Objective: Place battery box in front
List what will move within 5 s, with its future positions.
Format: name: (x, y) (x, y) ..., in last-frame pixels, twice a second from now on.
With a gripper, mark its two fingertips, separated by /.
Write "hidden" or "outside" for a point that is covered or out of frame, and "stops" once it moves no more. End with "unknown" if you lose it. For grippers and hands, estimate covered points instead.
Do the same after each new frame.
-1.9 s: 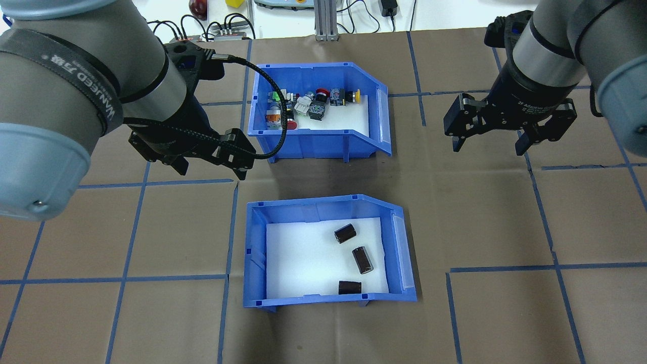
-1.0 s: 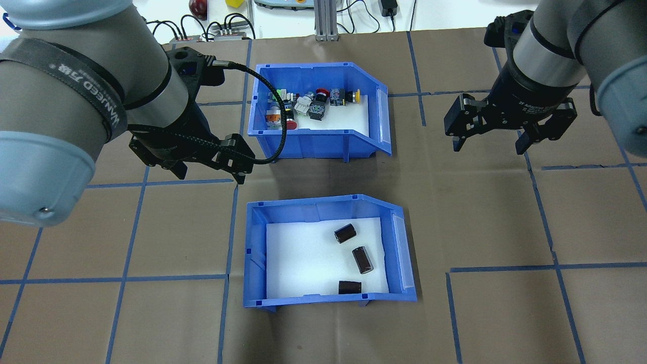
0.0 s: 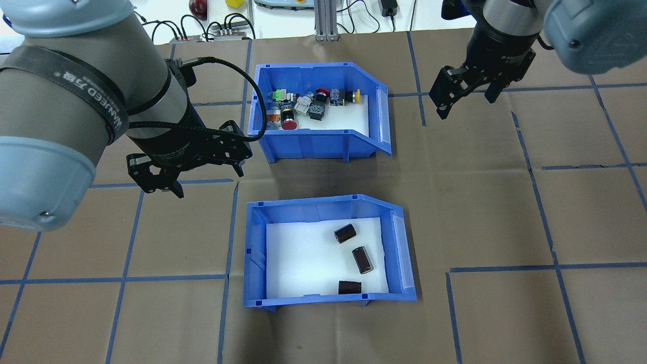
blue bin with black batteries: (328, 252) (328, 252) (328, 252) (328, 252) (328, 252) (328, 252) (328, 252) (329, 253) (324, 246) (306, 210) (307, 152)
blue bin with colourful push buttons: (319, 111) (319, 111) (319, 111) (319, 111) (319, 111) (319, 111) (319, 111) (321, 107) (365, 92) (431, 86) (494, 107)
robot's left gripper: (184, 191)/(238, 172) (203, 208)/(246, 172) (250, 262)/(271, 216) (301, 300)/(300, 250) (311, 310)/(306, 265) (313, 311)/(310, 281) (322, 305)/(322, 304) (330, 304)/(330, 304) (317, 287)/(317, 287) (292, 252)/(292, 252) (290, 190)/(290, 190)
robot's right gripper: (443, 116)/(488, 102) (428, 93)/(455, 65) (382, 93)/(392, 60) (330, 119)/(330, 85) (302, 143)/(300, 111) (306, 153)/(305, 134) (305, 148)/(304, 140) (306, 129)/(306, 123) (350, 101)/(350, 100) (432, 84)/(431, 83) (506, 104)/(505, 103)

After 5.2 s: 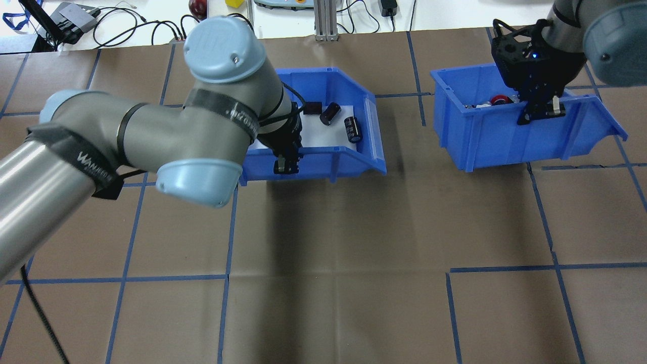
blue bin with black batteries: (307, 125) (335, 91) (342, 83) (341, 91) stops
blue bin with colourful push buttons: (523, 116) (530, 139) (534, 154) (532, 169) (529, 180) (518, 193) (496, 210) (477, 212) (460, 206) (441, 204) (419, 204)
robot's left gripper: (301, 154)/(301, 154) (332, 110)/(332, 109) (339, 107)/(339, 106) (340, 121)/(341, 102) (332, 125)/(332, 91) (316, 127)/(319, 88) (269, 147)/(301, 110) (212, 161)/(269, 149) (157, 206)/(215, 214) (129, 224)/(187, 231) (130, 213)/(187, 220)
robot's right gripper: (522, 124)/(521, 122) (534, 159)/(533, 157) (536, 182)/(536, 180) (535, 198)/(534, 196) (532, 208)/(531, 206) (521, 225)/(521, 222) (495, 243)/(494, 240) (471, 248)/(471, 246) (455, 237)/(455, 234) (434, 232)/(434, 230) (417, 234)/(416, 231)

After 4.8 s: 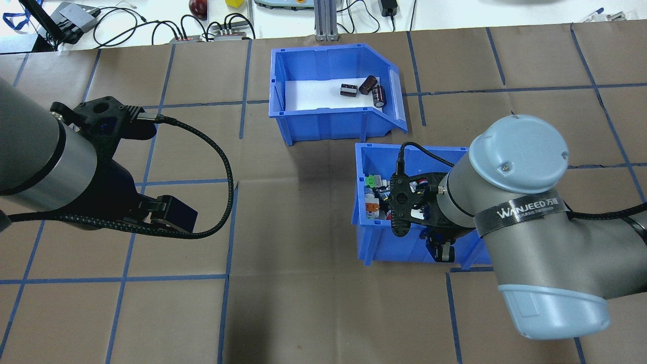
blue bin with colourful push buttons: (433, 204) (400, 204) (373, 205) (364, 206) (362, 209) stops
robot's left gripper: (129, 223)/(187, 231) (129, 199)/(185, 207) (135, 183)/(189, 192) (135, 182)/(189, 191) (134, 184)/(189, 193) (135, 189)/(189, 197) stops
robot's right gripper: (424, 235)/(424, 232) (397, 232)/(397, 230) (354, 237)/(354, 235) (347, 238)/(346, 235) (350, 254)/(350, 233) (356, 281)/(358, 236) (365, 278)/(369, 231) (400, 238)/(411, 191) (461, 184)/(491, 145) (475, 136)/(526, 117) (463, 124)/(519, 121)

